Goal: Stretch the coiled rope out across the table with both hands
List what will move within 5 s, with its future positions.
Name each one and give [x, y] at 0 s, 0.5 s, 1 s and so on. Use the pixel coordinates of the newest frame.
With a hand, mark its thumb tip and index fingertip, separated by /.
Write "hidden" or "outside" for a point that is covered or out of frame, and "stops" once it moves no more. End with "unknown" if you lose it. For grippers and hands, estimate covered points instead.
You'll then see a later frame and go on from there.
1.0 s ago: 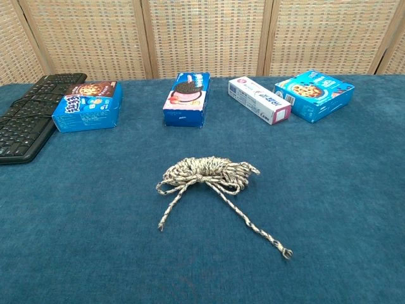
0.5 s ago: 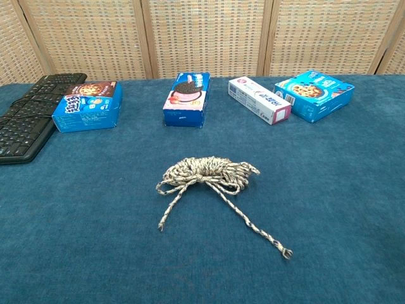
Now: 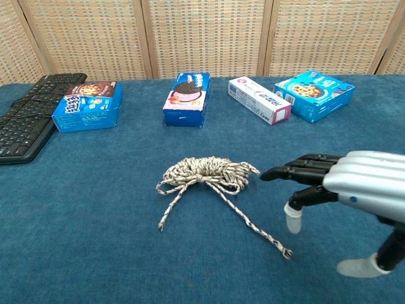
left robot hand: outside outside outside outside outside outside [4, 210]/[54, 141] [116, 209]/[147, 184] [148, 222]/[169, 208] [155, 225]/[167, 217] [161, 225]/[168, 222]
right robot hand: [339, 268]/[295, 231] [298, 261]/[270, 240] [296, 264]/[276, 248] [289, 258]/[278, 249] [283, 248]/[280, 246] [283, 232]/[280, 230] [294, 209]/[290, 208] [294, 204]/[291, 203] stops

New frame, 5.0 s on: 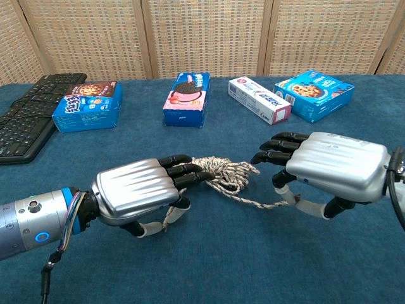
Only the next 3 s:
coiled speckled rope: [208, 177] [209, 176] [206, 176] [202, 176] [199, 179] stops
left robot hand: [161, 225]/[168, 222] [161, 222]/[163, 220] [126, 178]/[125, 177] [71, 150]/[72, 149] [50, 155]/[62, 140] [32, 117]/[59, 78] [13, 44]/[38, 0]
right robot hand: [297, 204]/[294, 202] [299, 202]/[296, 200] [314, 176]/[311, 175] [368, 149]/[364, 147] [395, 145]/[381, 134] [404, 150]/[374, 126] outside

